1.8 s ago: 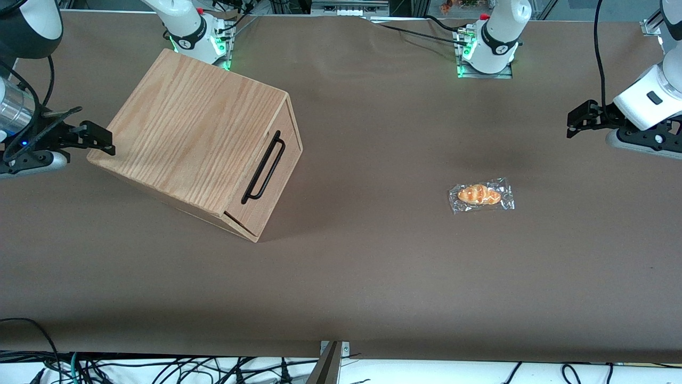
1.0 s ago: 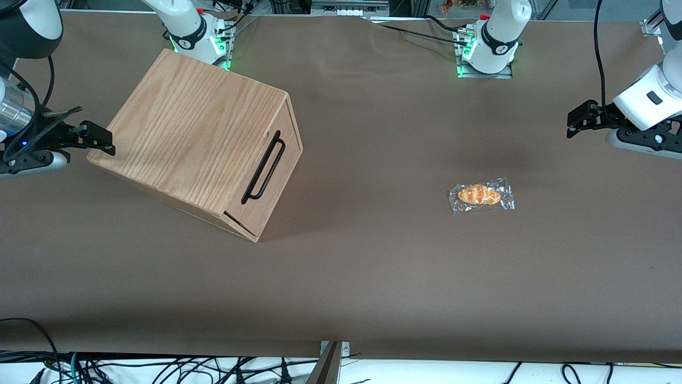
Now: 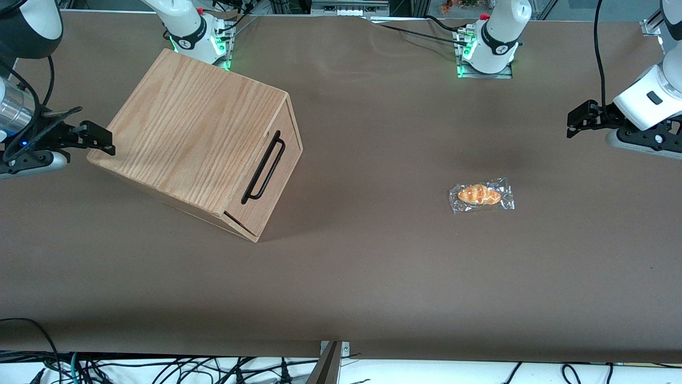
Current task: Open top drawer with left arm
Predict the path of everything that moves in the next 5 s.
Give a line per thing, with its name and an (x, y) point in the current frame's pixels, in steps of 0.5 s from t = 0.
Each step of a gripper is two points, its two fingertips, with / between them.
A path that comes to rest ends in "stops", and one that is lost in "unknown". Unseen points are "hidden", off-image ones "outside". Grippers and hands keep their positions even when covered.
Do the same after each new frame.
gripper: (570, 134)/(613, 142) (570, 134)/(613, 142) (569, 134)/(613, 142) (568, 136)/(611, 144) (528, 140)/(565, 152) (419, 136)/(450, 151) (326, 156)/(358, 164) (288, 166)/(319, 173) (272, 154)/(303, 163) (270, 152)/(300, 161) (274, 158)/(304, 166)

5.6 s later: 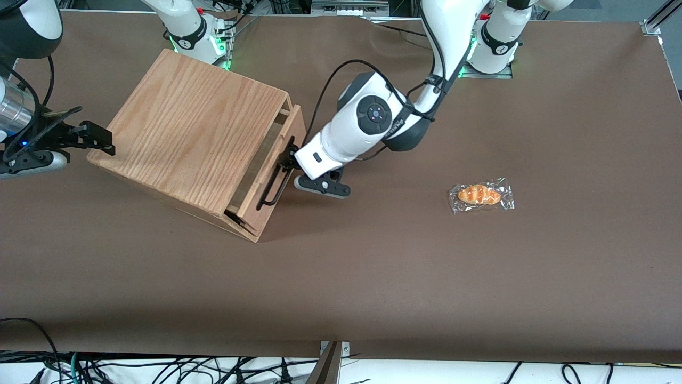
wooden top drawer with black handle: (227, 151) (243, 159) (258, 165) (269, 169) (276, 172) stops
gripper: (285, 170)/(315, 178) (299, 184)/(330, 190) (311, 192)/(342, 197) (323, 200)/(353, 204) (327, 203)/(357, 207) (328, 204)/(358, 207) (328, 202)/(359, 203) (366, 212)/(397, 209) (447, 205)/(479, 209) (513, 206)/(546, 212) (564, 184)/(604, 191)

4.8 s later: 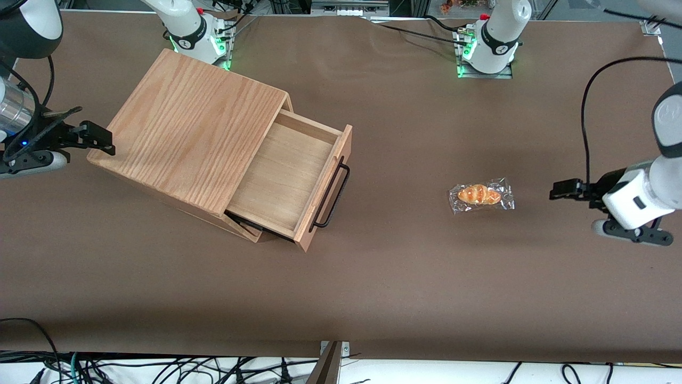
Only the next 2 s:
gripper: (553, 195)/(590, 202) (587, 154)/(633, 161) (588, 129)/(634, 137) (579, 134)/(622, 142) (577, 136)/(621, 144)

